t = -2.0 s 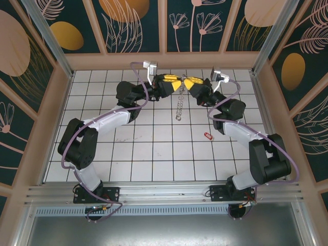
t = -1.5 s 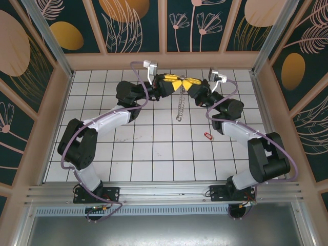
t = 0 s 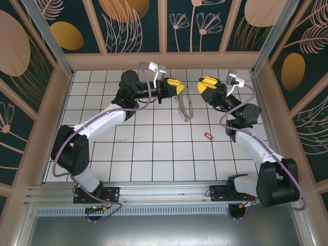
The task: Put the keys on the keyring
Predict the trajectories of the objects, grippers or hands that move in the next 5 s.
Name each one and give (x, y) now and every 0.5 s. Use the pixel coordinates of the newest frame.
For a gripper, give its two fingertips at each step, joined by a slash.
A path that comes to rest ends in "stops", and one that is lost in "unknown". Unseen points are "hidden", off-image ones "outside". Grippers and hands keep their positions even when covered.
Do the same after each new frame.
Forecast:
large metal keyring holder: (184, 102) (182, 103) (180, 104) (178, 102) (176, 102) (175, 104) (176, 105) (176, 105) (176, 107) (177, 109) (178, 111)
key with red tag: (209, 136) (209, 136) (209, 136) (209, 136) (209, 136) (209, 136) (209, 136) hidden hidden hidden (196, 112)
robot's left gripper: (183, 86)/(183, 86) (182, 86)/(182, 86) (177, 88)/(177, 88) (173, 87)/(173, 87) (171, 86)/(171, 87) (170, 89)/(170, 89) (170, 89)/(170, 89) (170, 90)/(170, 90) (170, 90)/(171, 90) (172, 94)/(172, 94) (175, 95)/(175, 95)
robot's right gripper: (199, 82)/(201, 78) (197, 84)/(199, 82) (205, 85)/(207, 85) (208, 94)/(212, 97) (210, 122)/(214, 126) (209, 130)/(213, 133) (210, 136)/(214, 138) (212, 137)/(213, 138) (210, 127)/(210, 127) (203, 114)/(203, 114) (198, 111)/(198, 111)

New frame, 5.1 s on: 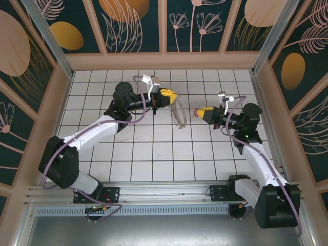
key with red tag: (196, 112) (193, 110) (189, 108) (186, 106) (186, 106) (187, 105) (186, 105) (186, 104) (187, 103) (206, 137) (223, 152)
robot's left gripper: (175, 95)/(175, 95) (180, 98)/(180, 99) (182, 99)/(182, 100) (182, 99)/(182, 99) (182, 100)/(182, 100) (182, 99)/(182, 99) (182, 98)/(182, 98) (182, 98)/(182, 98) (182, 98)/(182, 98) (182, 98)/(182, 98) (180, 100)/(180, 100)
robot's right gripper: (198, 111)/(198, 111) (198, 106)/(198, 106) (190, 104)/(190, 104) (187, 104)/(187, 104) (187, 103)/(187, 103) (189, 102)/(189, 102) (191, 104)/(191, 103) (190, 104)/(192, 100) (186, 103)/(187, 100) (186, 102)/(186, 102) (207, 107)/(212, 109)

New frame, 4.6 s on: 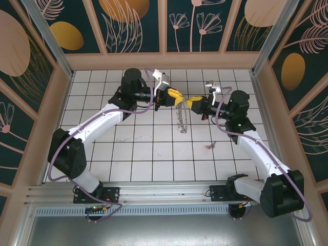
key with red tag: (211, 146) (227, 154) (225, 154) (224, 153) (222, 153) hidden hidden hidden hidden (201, 145) (199, 142)
robot's right gripper: (187, 101)/(187, 101) (211, 111)/(217, 115) (225, 136)/(232, 147) (218, 136)/(225, 146) (208, 128)/(215, 137) (215, 144)/(222, 152) (204, 139)/(208, 143) (201, 130)/(208, 136) (203, 138)/(210, 144) (201, 140)/(207, 144) (204, 142)/(204, 142)

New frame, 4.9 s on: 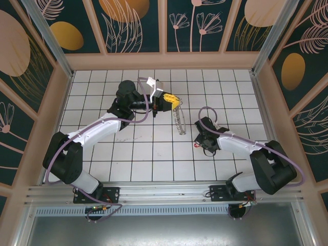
key with red tag: (199, 144) (199, 133) (199, 131) (193, 138) (191, 142) (191, 142) (190, 142) (190, 142) (191, 142) (194, 141) (195, 124)
robot's right gripper: (204, 142)/(204, 142) (205, 130)/(205, 131) (206, 122)/(206, 122) (193, 136)/(193, 136) (191, 139)/(195, 139) (190, 134)/(196, 136) (188, 140)/(193, 140) (189, 137)/(194, 137) (189, 138)/(193, 139) (191, 138)/(191, 138) (196, 118)/(196, 118)

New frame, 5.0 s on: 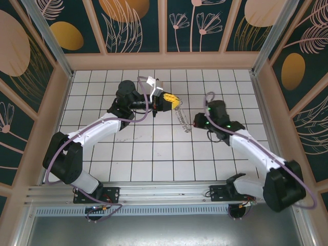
key with red tag: (195, 124) (201, 114) (197, 115) (195, 126) (191, 137) (187, 140) (187, 140) (187, 140) (187, 140) (189, 138) (193, 121)
robot's right gripper: (196, 118)/(196, 118) (202, 108)/(202, 108) (200, 109)/(200, 109) (195, 123)/(195, 123) (189, 133)/(189, 133) (188, 136)/(188, 136) (187, 136)/(191, 136) (187, 135)/(191, 135) (187, 136)/(191, 136) (190, 135)/(190, 135) (196, 113)/(196, 113)

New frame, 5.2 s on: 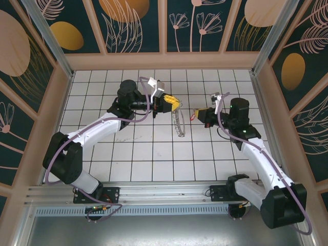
key with red tag: (194, 115) (192, 115) (193, 130) (194, 142) stops
robot's right gripper: (196, 111)/(196, 111) (193, 112)/(193, 112) (195, 125)/(196, 125) (194, 137)/(194, 137) (188, 133)/(197, 134) (191, 138)/(197, 140) stops

